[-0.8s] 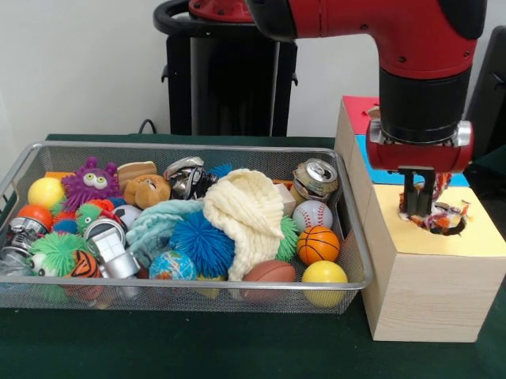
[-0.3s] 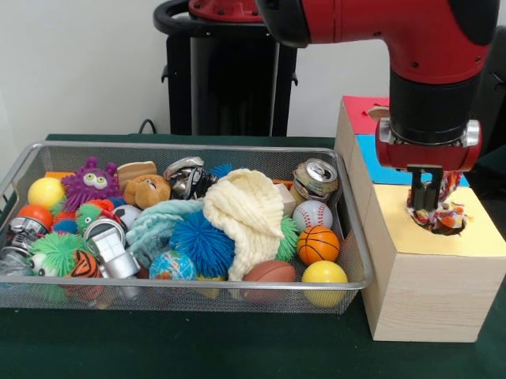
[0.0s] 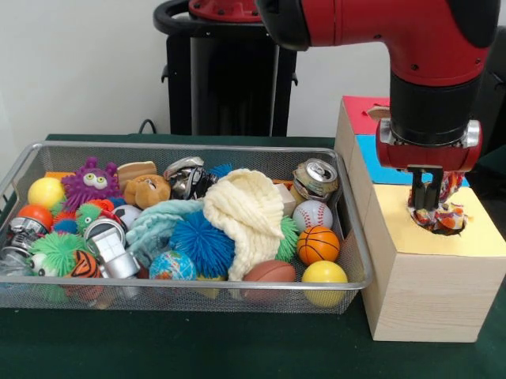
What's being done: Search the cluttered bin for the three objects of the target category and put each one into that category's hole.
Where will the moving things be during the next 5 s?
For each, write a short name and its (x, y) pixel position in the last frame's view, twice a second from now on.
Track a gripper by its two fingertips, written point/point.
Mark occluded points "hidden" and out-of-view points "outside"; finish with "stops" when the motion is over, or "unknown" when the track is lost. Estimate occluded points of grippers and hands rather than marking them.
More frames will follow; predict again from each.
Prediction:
gripper: (416, 207)/(416, 207) (416, 210)/(416, 210) (418, 211)/(418, 211) (416, 215)/(416, 215) (416, 215)/(416, 215) stops

